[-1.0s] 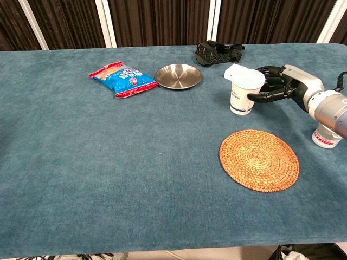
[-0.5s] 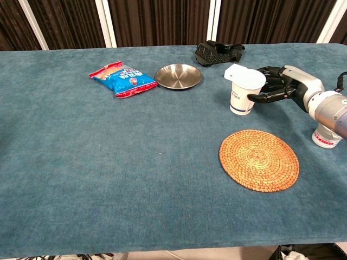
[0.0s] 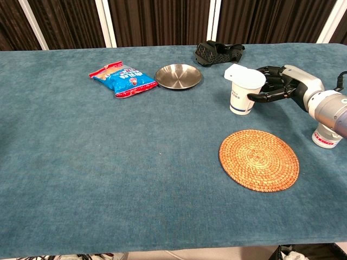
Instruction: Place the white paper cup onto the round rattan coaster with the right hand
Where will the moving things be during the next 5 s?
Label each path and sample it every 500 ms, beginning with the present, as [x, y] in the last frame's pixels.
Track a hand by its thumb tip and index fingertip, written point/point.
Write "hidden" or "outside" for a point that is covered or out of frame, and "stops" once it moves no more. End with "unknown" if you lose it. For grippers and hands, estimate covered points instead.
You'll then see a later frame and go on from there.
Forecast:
white paper cup: [245, 91] [245, 91] [246, 93] [252, 84] [263, 97] [264, 123] [259, 134] stops
black robot hand: [248, 96]/[252, 74] [244, 100]/[248, 74] [243, 96]/[247, 75] [248, 87]/[252, 64] [261, 103]/[260, 74] [262, 132]/[258, 100] [259, 145]/[252, 108] [260, 153]/[247, 95] [288, 140]/[270, 77] outside outside

